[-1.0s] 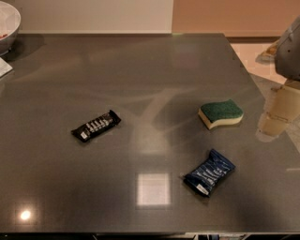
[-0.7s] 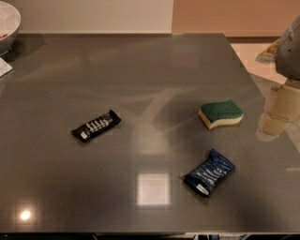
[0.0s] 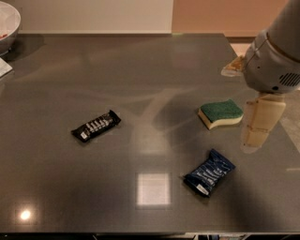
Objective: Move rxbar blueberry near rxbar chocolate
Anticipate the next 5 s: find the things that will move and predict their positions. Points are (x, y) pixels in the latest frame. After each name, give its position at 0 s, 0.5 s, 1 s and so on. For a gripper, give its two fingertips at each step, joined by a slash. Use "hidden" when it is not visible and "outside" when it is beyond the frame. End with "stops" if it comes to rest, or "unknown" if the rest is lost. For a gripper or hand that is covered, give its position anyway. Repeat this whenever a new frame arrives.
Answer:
blue snack bar: (209, 173) (209, 173) (209, 173) (209, 173) (209, 173) (206, 170) (197, 160) (187, 151) (165, 135) (144, 129) (131, 128)
robot gripper: (222, 73)/(247, 150) (213, 96)/(250, 173) (203, 119)/(253, 195) (195, 137)/(253, 212) (194, 151)/(237, 206) (192, 160)/(218, 194) (185, 151)/(204, 179) (177, 143)/(190, 163) (155, 127)/(165, 144) (136, 122)/(143, 139) (123, 122)/(128, 138)

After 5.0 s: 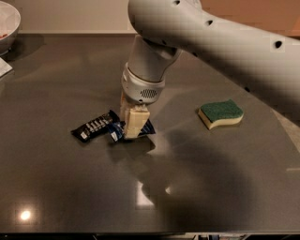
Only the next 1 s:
blue snack bar: (131, 128) (125, 130) (123, 129)
robot gripper: (123, 122)/(128, 138) (118, 121)/(123, 138) (115, 114)/(121, 136)

